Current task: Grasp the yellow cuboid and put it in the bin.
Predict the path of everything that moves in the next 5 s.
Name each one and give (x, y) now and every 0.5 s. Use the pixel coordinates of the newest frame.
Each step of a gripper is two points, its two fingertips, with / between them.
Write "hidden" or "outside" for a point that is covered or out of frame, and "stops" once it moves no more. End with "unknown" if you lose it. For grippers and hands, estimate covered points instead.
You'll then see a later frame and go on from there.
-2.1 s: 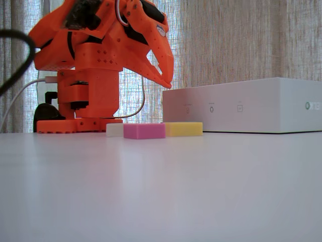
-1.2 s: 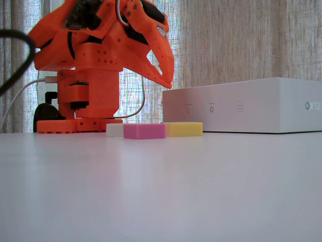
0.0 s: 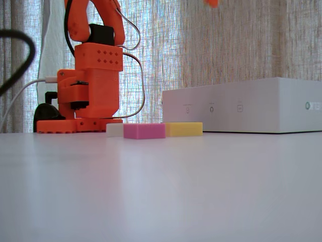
yellow cuboid: (182, 129) (182, 129) (182, 129) (182, 129) (182, 129) (180, 129) hidden (250, 3) hidden hidden hidden
orange robot gripper: (213, 7)/(241, 0) (185, 81)/(210, 62) (176, 116)/(199, 109) (174, 129)/(198, 129) (174, 133)/(195, 136) (175, 133)/(189, 135) outside (243, 13)/(254, 0) outside outside outside

